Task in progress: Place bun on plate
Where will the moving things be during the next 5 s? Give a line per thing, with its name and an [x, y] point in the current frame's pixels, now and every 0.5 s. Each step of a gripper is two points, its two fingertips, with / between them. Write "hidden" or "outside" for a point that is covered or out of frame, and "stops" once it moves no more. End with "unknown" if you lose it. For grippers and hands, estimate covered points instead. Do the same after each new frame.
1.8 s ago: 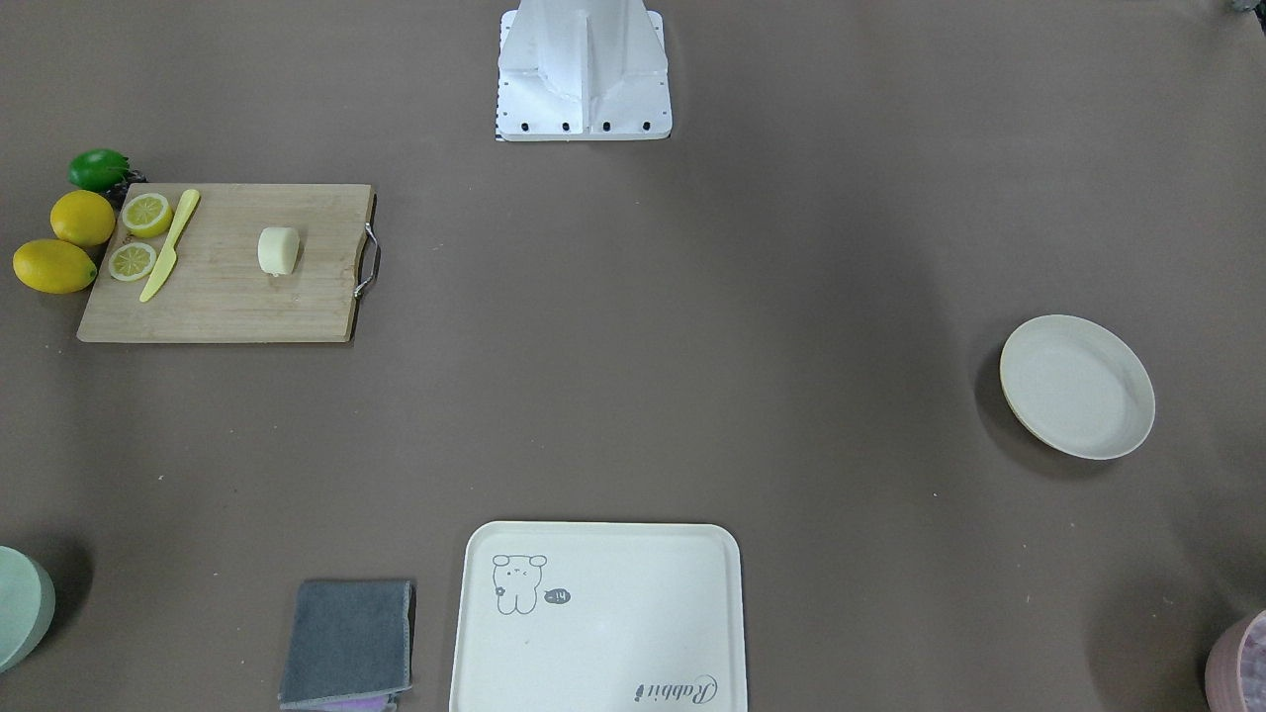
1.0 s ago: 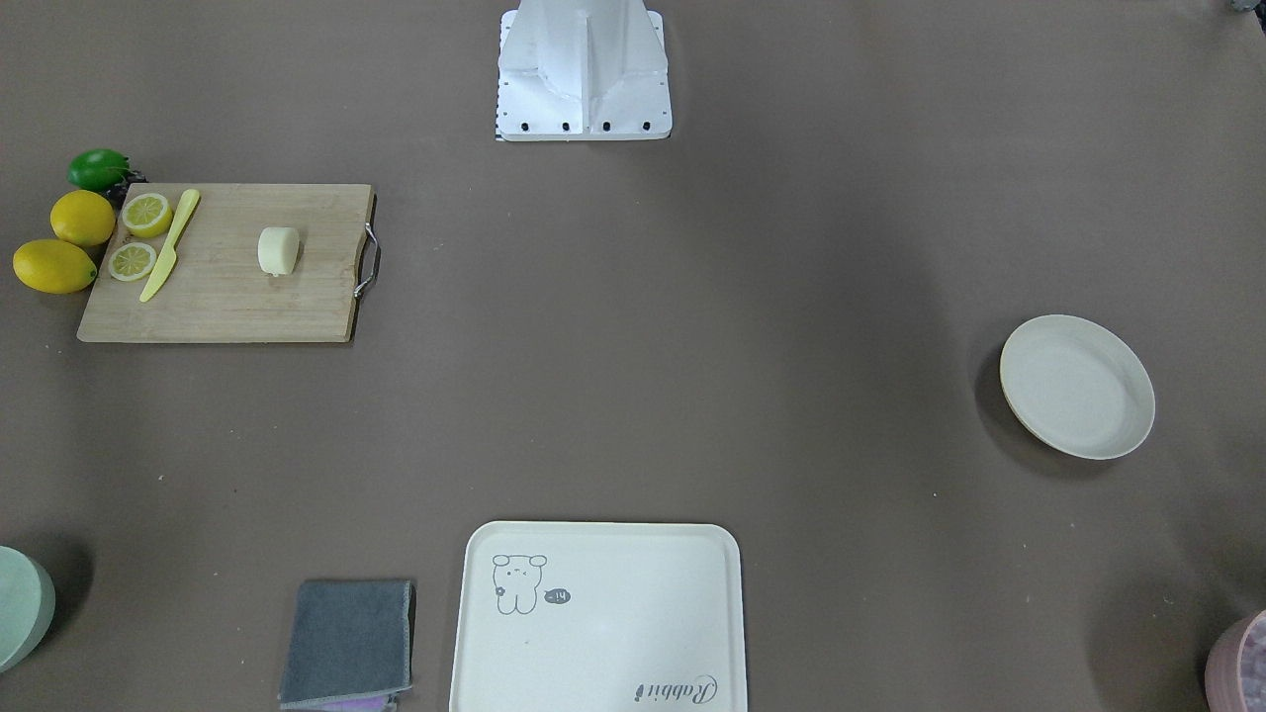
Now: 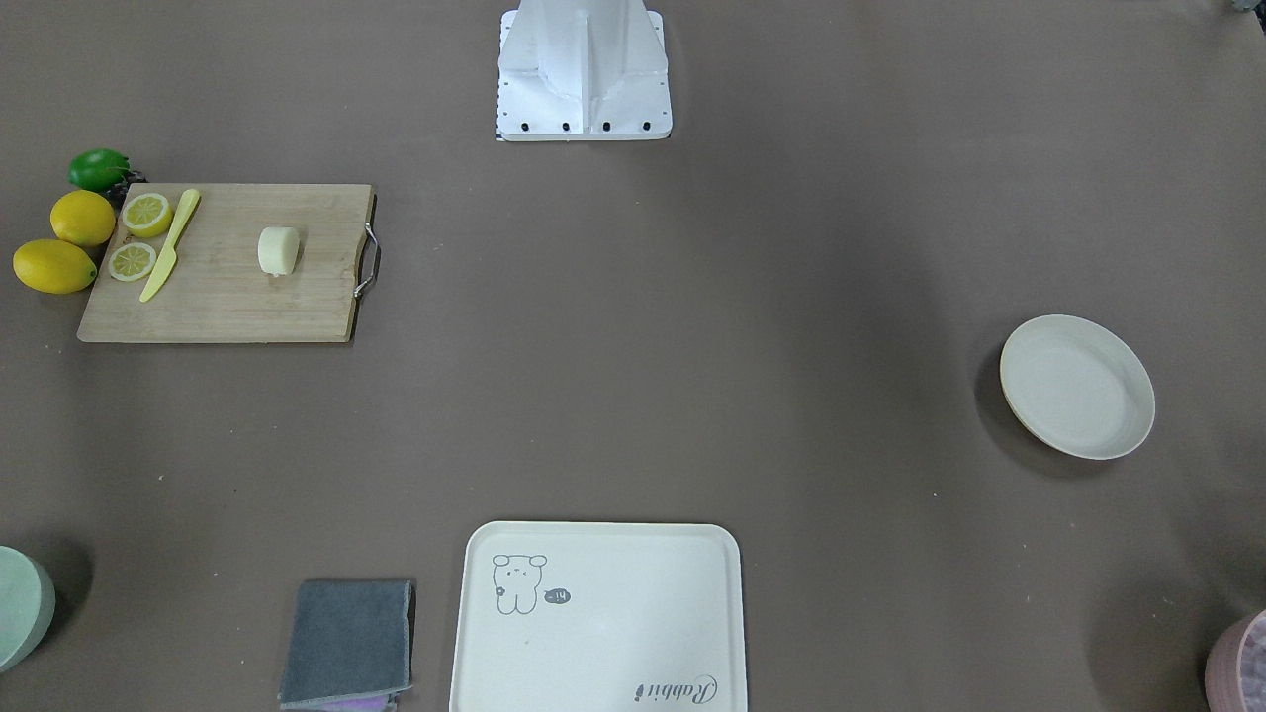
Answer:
round cream plate: [1076, 386] [1076, 386] [1076, 386] [1076, 386] [1076, 386] [1076, 386] [1076, 389] [1075, 397] [1053, 407] [1007, 419] [961, 432]
robot's left gripper: outside outside outside/[1226, 425] [1251, 431]/[1180, 422] [1222, 425]/[1155, 415] [1200, 416]/[1138, 407] [1184, 414]/[1132, 405] [1168, 412]/[1133, 407] [1143, 415]/[1138, 414] [1133, 430]/[1129, 430] [1062, 444]/[1059, 444]

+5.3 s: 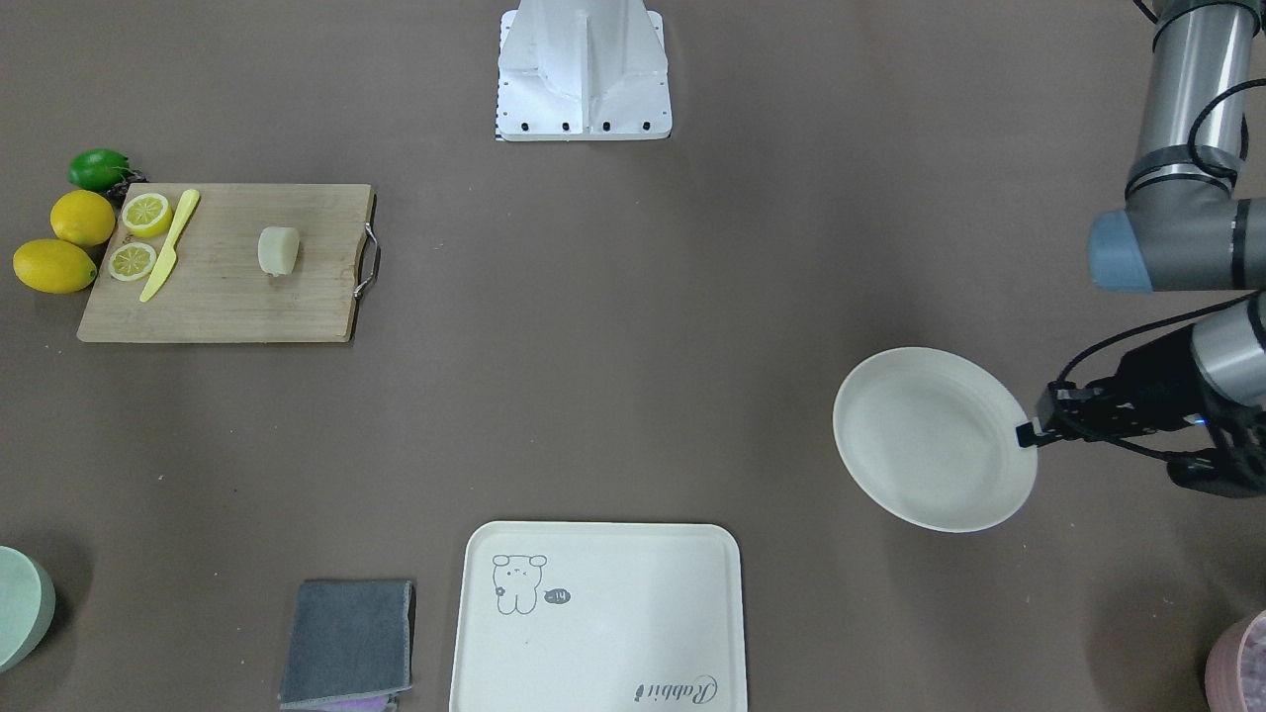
round cream plate: [934, 439] [710, 371] [613, 344] [601, 343] [588, 342] stops
robot's left gripper: [963, 429]/[960, 429] [769, 380]/[766, 379] [658, 319]/[655, 317] [649, 317]/[647, 316] [682, 339]/[655, 329] [789, 380]/[723, 361] [997, 464]/[920, 447] [1130, 514]/[1043, 497] [1139, 520]/[1051, 501] [1121, 529]/[1033, 509] [1115, 535]/[1025, 516]
robot's right gripper: outside outside outside outside outside [45, 407]/outside [150, 357]/[60, 380] [208, 295]/[130, 310] [272, 270]/[200, 277] [296, 258]/[226, 263] [310, 248]/[245, 254]

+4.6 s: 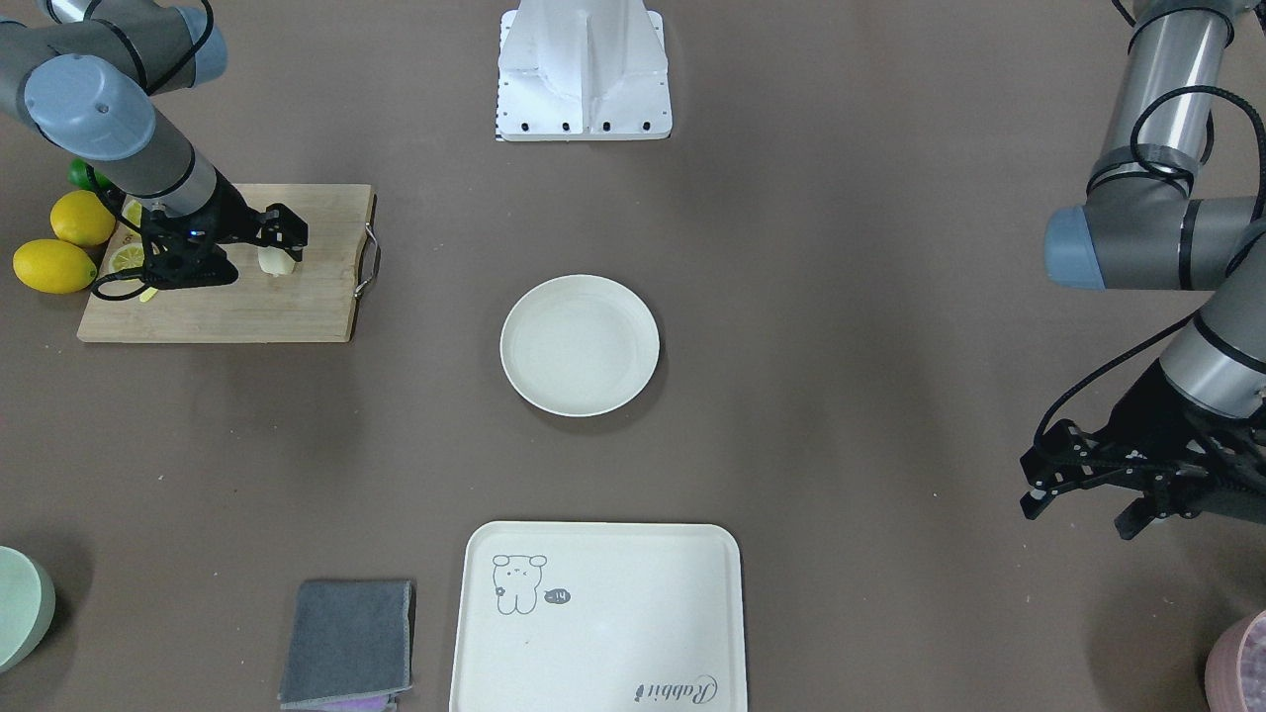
small white bun: [279, 249] [279, 249] [295, 259] [345, 290] [394, 321] [468, 343] [539, 358] [559, 348] [572, 352] [577, 373] [578, 378]
robot's left gripper: [1119, 531]/[1029, 511] [1118, 536]/[1028, 518] [1118, 540]/[1027, 523] [1117, 535]/[1025, 517] [1137, 530]/[1044, 514] [1145, 530]/[1052, 515] [1146, 530]/[1053, 515] [1149, 530]/[1055, 515] [1154, 531]/[1061, 517] [1169, 536]/[1075, 523] outside/[1198, 527]
robot's right gripper: [300, 255]/[231, 260] [311, 247]/[247, 253] [298, 249]/[275, 252] [299, 261]/[288, 262] [388, 316]/[380, 318] [486, 352]/[478, 355] [548, 356]/[541, 360] [576, 341]/[569, 345] [602, 322]/[559, 347] [602, 321]/[532, 360] [449, 400]/[361, 448]

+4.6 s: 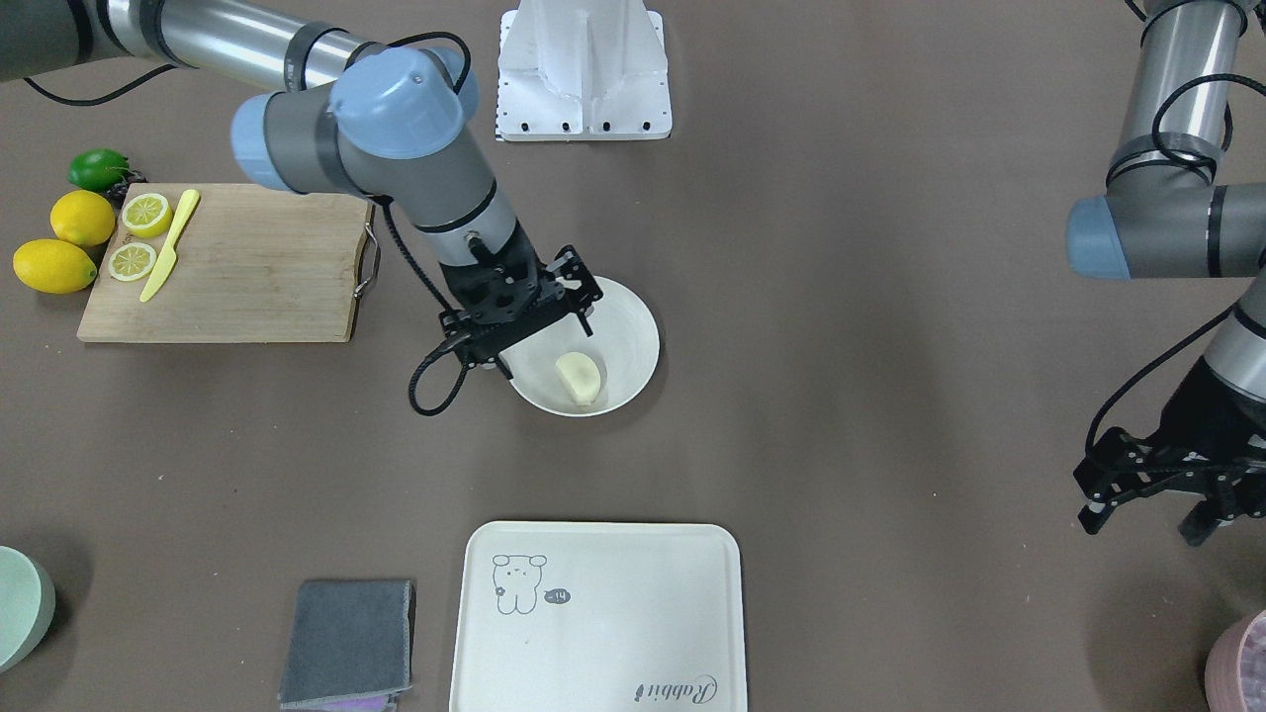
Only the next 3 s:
robot's left gripper: [1185, 538]/[1090, 526] outside/[1238, 527] outside outside outside outside outside
robot's right gripper: [583, 336]/[511, 375] [397, 416]/[302, 466] [98, 467]/outside outside outside outside outside

